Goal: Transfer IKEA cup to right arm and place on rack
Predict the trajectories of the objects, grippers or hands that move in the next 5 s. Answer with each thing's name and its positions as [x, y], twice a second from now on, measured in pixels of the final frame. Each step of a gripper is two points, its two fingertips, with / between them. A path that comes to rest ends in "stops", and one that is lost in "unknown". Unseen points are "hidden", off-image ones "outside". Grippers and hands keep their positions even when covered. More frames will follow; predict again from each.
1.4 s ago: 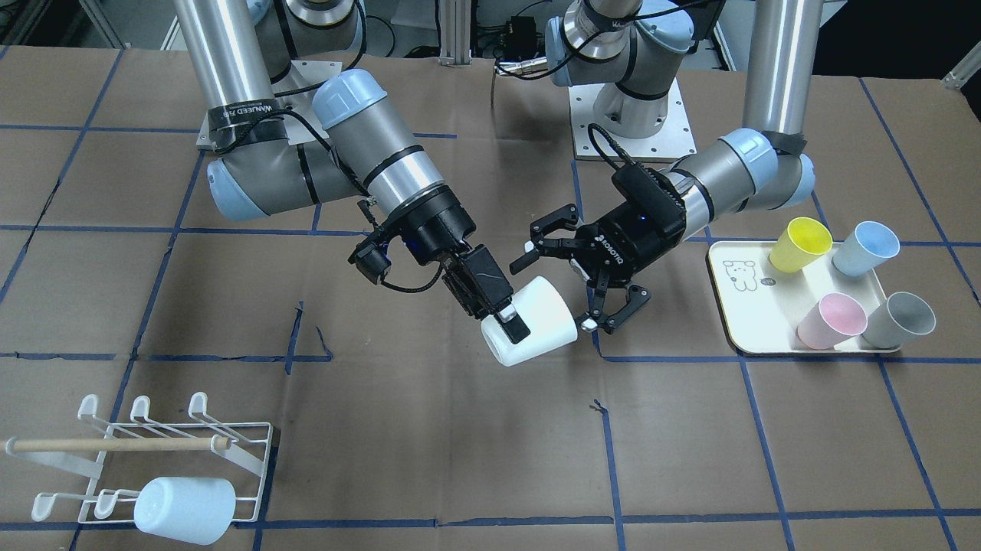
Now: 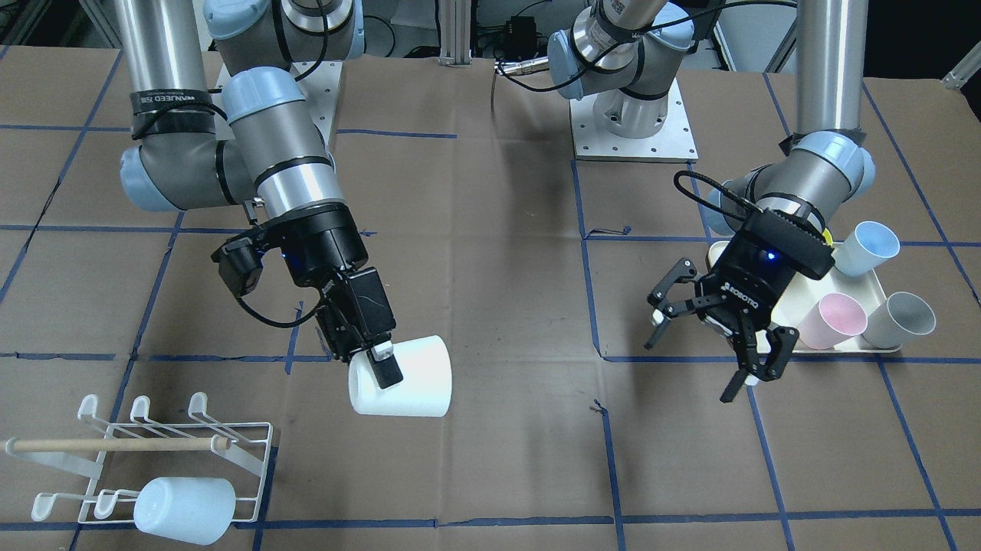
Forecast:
white IKEA cup: [400, 376] [232, 398] [66, 421] [9, 477] [1, 508] [9, 510] [21, 505] [34, 502] [50, 508] [67, 514] [68, 513]
robot's left gripper: [718, 397]/[649, 348] [774, 445]/[698, 423] [758, 382]/[684, 375] [739, 250]/[668, 251] [707, 215]/[637, 217] [713, 228]/[640, 230] stops
robot's right gripper: [394, 385]/[376, 391] [269, 390]/[224, 400] [81, 422]/[14, 423] outside outside outside [18, 518]/outside [37, 509]/outside [51, 502]/outside [72, 487]/outside [84, 424]/outside

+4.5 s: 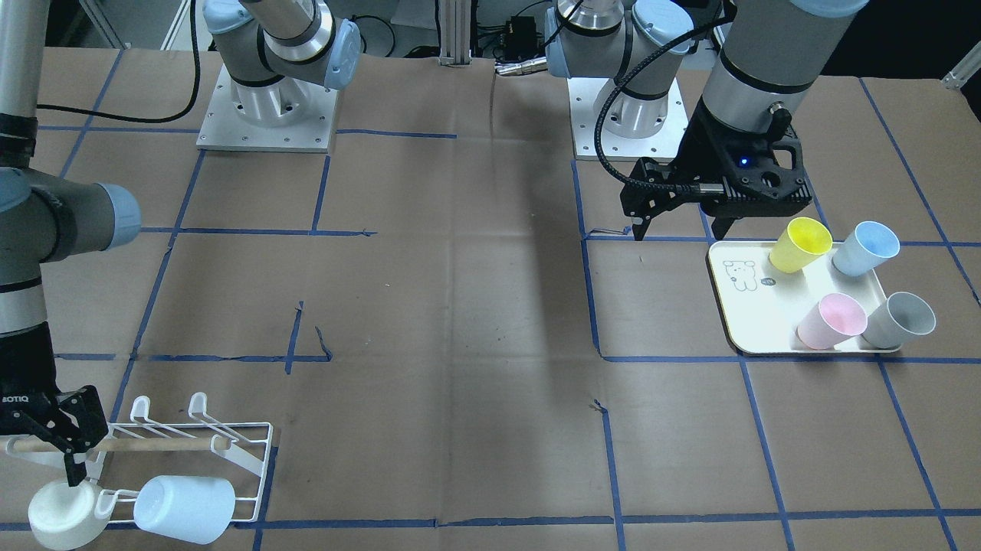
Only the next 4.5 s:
robot's right gripper: [73, 485]/outside [84, 420]/outside [94, 356]/[2, 360] [259, 232]/[172, 227] [290, 206]/[205, 206] [295, 179]/[215, 179] stops

